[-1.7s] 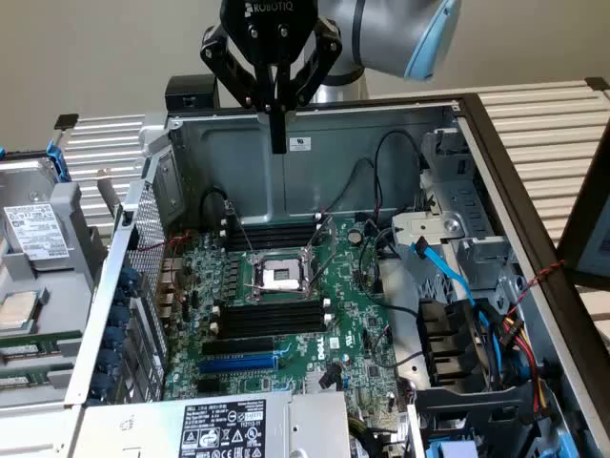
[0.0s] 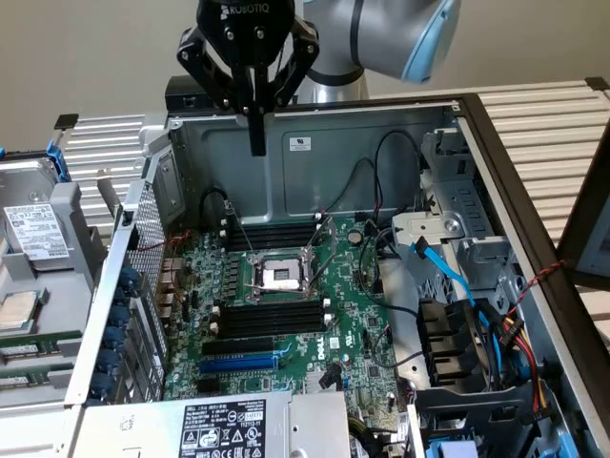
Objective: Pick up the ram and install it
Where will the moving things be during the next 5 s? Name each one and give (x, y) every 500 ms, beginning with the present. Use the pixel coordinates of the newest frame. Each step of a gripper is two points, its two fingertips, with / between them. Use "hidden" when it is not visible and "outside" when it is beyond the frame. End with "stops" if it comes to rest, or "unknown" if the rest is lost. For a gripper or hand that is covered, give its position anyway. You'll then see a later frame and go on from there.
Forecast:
black Robotiq gripper: (258, 156)/(258, 154) (236, 158)/(236, 156) (214, 160)/(215, 158) (191, 164)/(193, 161) (169, 169)/(171, 167) (147, 175)/(149, 172) (122, 180)/(125, 177) (99, 186)/(102, 183) (76, 194)/(79, 191) (52, 201)/(56, 198) (30, 210)/(34, 208)

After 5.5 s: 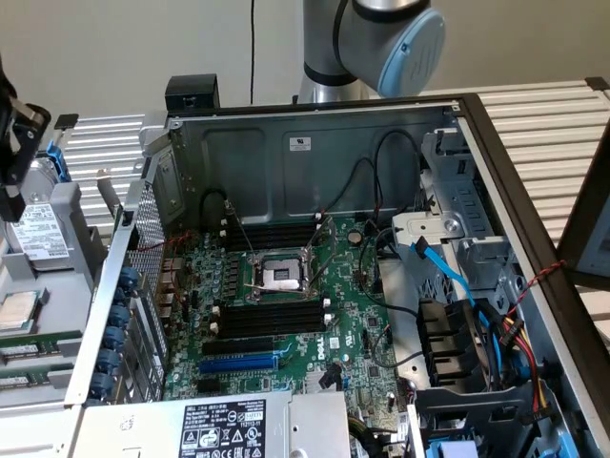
black Robotiq gripper: (10, 221)/(14, 219) (4, 232)/(5, 228) (0, 241)/(1, 237) (0, 250)/(4, 246) (0, 254)/(4, 250) (0, 257)/(3, 253) (0, 259)/(2, 255) (0, 262)/(1, 258) (0, 263)/(0, 260) stops

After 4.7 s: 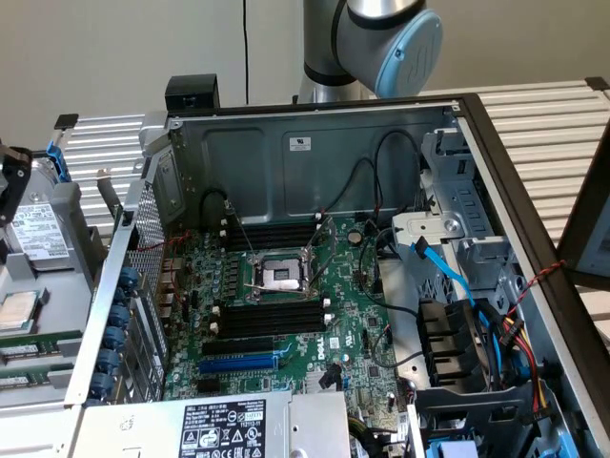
black Robotiq gripper: (0, 265)/(0, 260) (0, 268)/(0, 263) (0, 274)/(1, 268) (0, 281)/(4, 273) (0, 286)/(9, 276) (0, 290)/(14, 279) (2, 294)/(17, 282) (3, 298)/(19, 285) (6, 302)/(20, 289) (8, 306)/(22, 293) (10, 310)/(24, 297)

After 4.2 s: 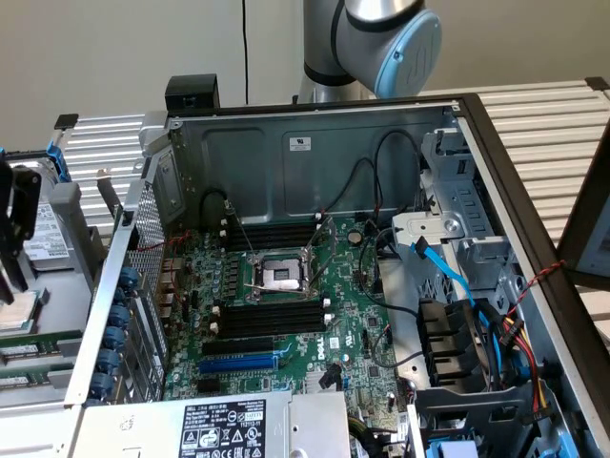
black Robotiq gripper: (7, 303)/(21, 291) (9, 308)/(23, 295) (11, 312)/(25, 298) (13, 316)/(26, 302) (16, 320)/(28, 306) (18, 324)/(29, 310) (20, 328)/(30, 314) (21, 332)/(31, 318) (23, 337)/(32, 323) (25, 343)/(33, 329) (27, 349)/(34, 335)

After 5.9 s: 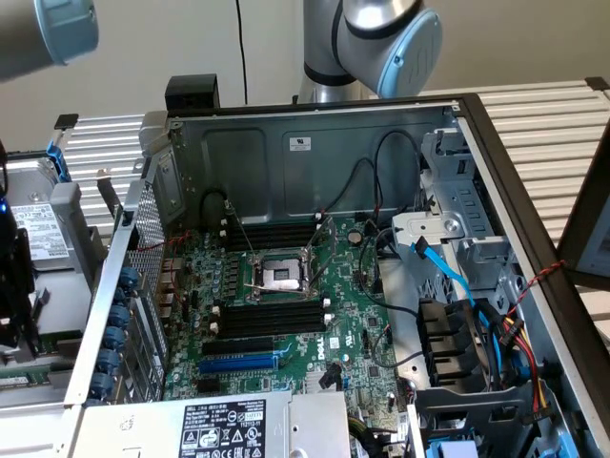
black Robotiq gripper: (30, 360)/(36, 345) (30, 364)/(37, 350) (31, 368)/(38, 354) (32, 371)/(38, 357) (33, 374)/(39, 360) (34, 377)/(40, 363) (35, 379)/(41, 365) (35, 380)/(41, 366) (35, 381)/(41, 366) (35, 380)/(40, 368) (35, 379)/(39, 371)

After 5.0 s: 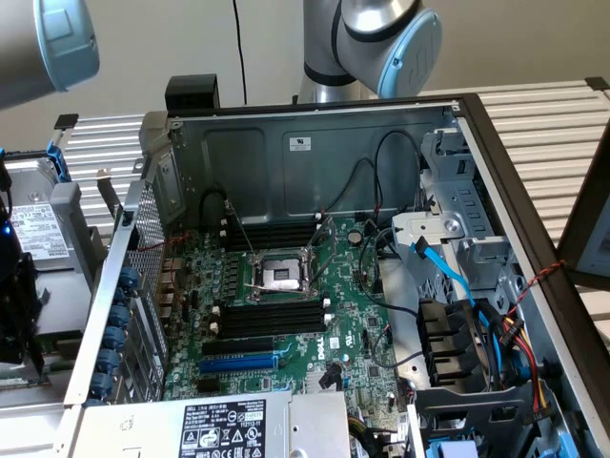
green RAM stick: (21, 379) (21, 379) (21, 379) (21, 381) (21, 381) (20, 378) (15, 363) (10, 348) (6, 334) (5, 318) (5, 302)
black Robotiq gripper: (35, 379)/(39, 371) (36, 377)/(38, 373) (36, 377)/(38, 373) (36, 377)/(38, 374) (36, 377)/(38, 374) (35, 374)/(37, 371) (29, 360)/(30, 357) (19, 344)/(20, 341) (11, 332)/(13, 329) outside outside

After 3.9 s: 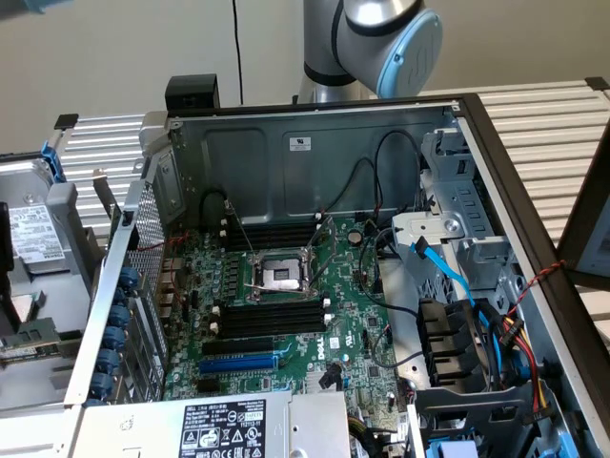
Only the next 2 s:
green RAM stick: (6, 337) (5, 321) (5, 305) (4, 290) (4, 274)

